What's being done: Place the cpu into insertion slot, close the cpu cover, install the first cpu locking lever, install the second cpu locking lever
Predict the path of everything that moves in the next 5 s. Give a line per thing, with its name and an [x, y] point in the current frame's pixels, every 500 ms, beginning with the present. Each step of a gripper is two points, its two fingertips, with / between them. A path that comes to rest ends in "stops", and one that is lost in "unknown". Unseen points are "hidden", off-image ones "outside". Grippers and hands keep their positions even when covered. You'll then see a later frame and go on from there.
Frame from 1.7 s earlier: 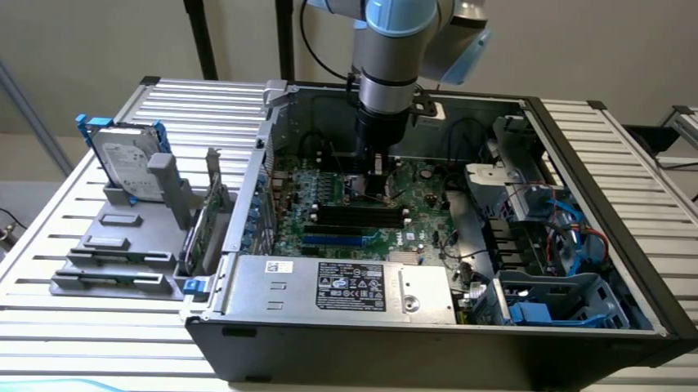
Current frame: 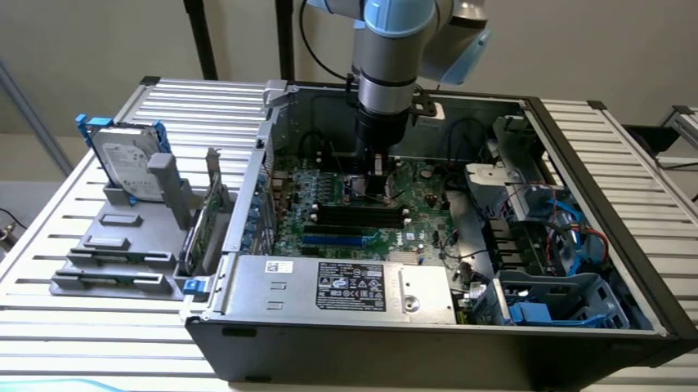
gripper: [370, 202]/[370, 184] [371, 202]/[370, 184] [371, 202]/[370, 184] [370, 203]/[369, 185] [369, 203]/[369, 185] [369, 203]/[369, 185] [369, 205]/[369, 182] [370, 203]/[369, 180] [370, 198]/[369, 175] [368, 192]/[368, 176] [362, 186]/[362, 180]

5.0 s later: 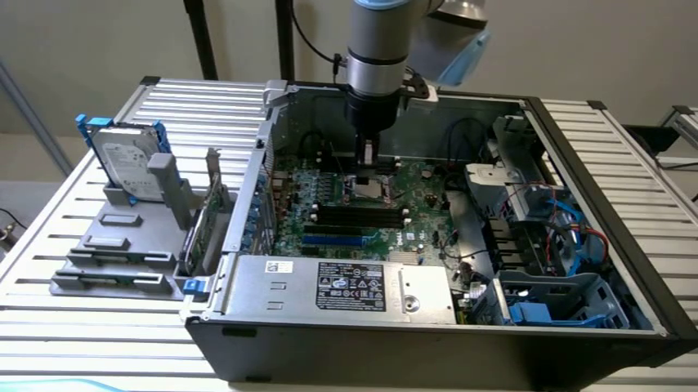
gripper: [362, 186]/[362, 180] [352, 184]/[352, 183] [345, 184]/[345, 184] [345, 184]/[345, 183] [345, 184]/[345, 183] [345, 184]/[345, 183] [355, 183]/[355, 183] [367, 180]/[367, 180] [379, 175]/[379, 175] [392, 170]/[392, 170] [405, 165]/[405, 165]

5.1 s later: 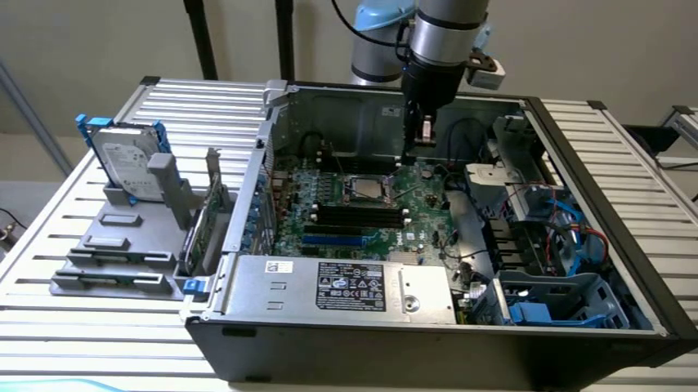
gripper: [408, 165]/[408, 165] [422, 165]/[422, 165] [428, 166]/[428, 166] [428, 166]/[428, 166] [428, 166]/[428, 166] [429, 166]/[429, 166] [433, 167]/[433, 167] [434, 172]/[434, 171] [433, 176]/[433, 175] [432, 180]/[432, 179] [428, 181]/[428, 180]

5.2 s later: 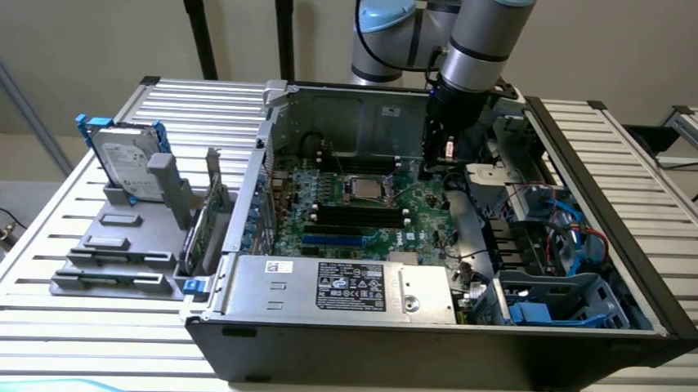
metal CPU socket cover: [405, 181] [401, 179] [398, 178] [392, 178] [387, 179] [381, 180] [375, 181] [371, 183] stops
gripper: [424, 180]/[424, 180] [419, 180]/[419, 180] [413, 180]/[413, 180] [406, 180]/[406, 179] [397, 179]/[397, 179] [388, 178]/[388, 178] [378, 178]/[378, 177] [369, 177]/[369, 176] [360, 178]/[360, 178] [356, 181]/[356, 181] [353, 182]/[353, 182]

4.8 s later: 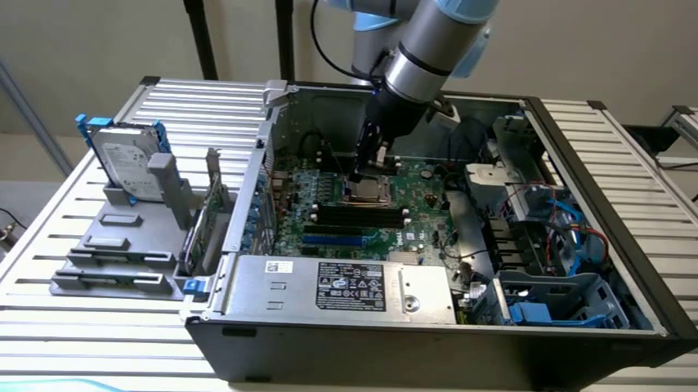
gripper: [354, 182]/[354, 182] [353, 181]/[353, 181] [348, 184]/[348, 184] [346, 186]/[346, 186] [347, 188]/[347, 188] [347, 190]/[347, 190] [347, 191]/[347, 191] [346, 192]/[346, 191] [346, 189]/[346, 189] [344, 186]/[344, 186] [335, 188]/[335, 188]

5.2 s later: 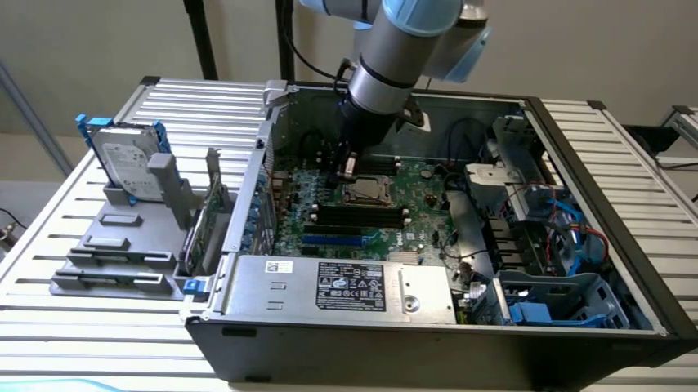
gripper: [330, 189]/[330, 189] [326, 189]/[326, 189] [326, 189]/[326, 189] [326, 189]/[326, 189] [325, 189]/[325, 189] [324, 187]/[324, 187] [324, 185]/[324, 185] [324, 182]/[324, 182] [325, 179]/[325, 179] [325, 175]/[325, 175] [326, 171]/[326, 171]

